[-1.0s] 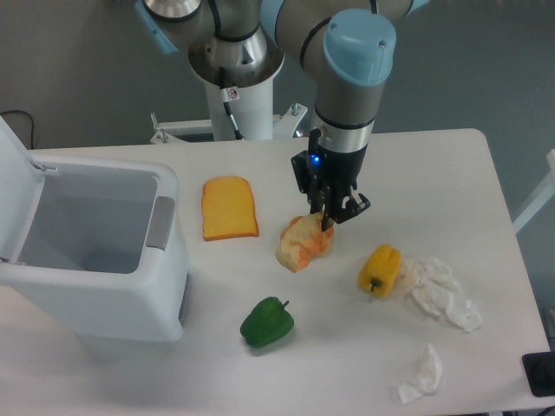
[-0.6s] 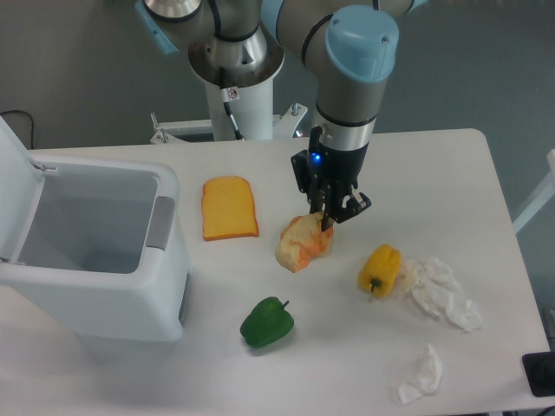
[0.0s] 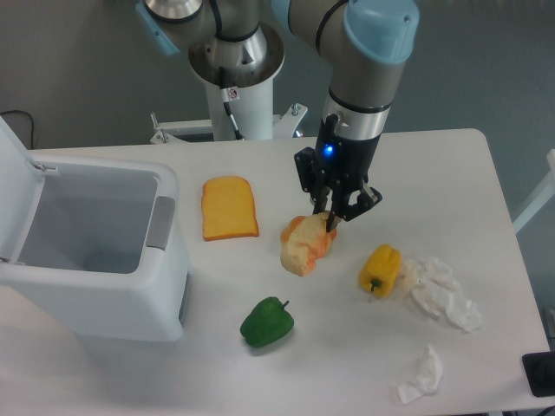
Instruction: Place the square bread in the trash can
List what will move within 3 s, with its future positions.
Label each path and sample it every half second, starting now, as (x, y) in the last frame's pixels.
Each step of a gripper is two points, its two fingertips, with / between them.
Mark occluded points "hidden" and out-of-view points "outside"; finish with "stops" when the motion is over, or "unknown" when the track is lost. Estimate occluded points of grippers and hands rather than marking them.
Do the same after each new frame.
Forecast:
oblong golden bread roll: (305, 245) (304, 241) (225, 206) (144, 197) (87, 204) (114, 263) (109, 272)
gripper: (334, 230)/(319, 219) (327, 223)/(308, 214) (251, 186)/(229, 176) (144, 185)/(124, 172) (112, 175)/(93, 161) (111, 182)/(81, 159) (125, 185)/(78, 150)

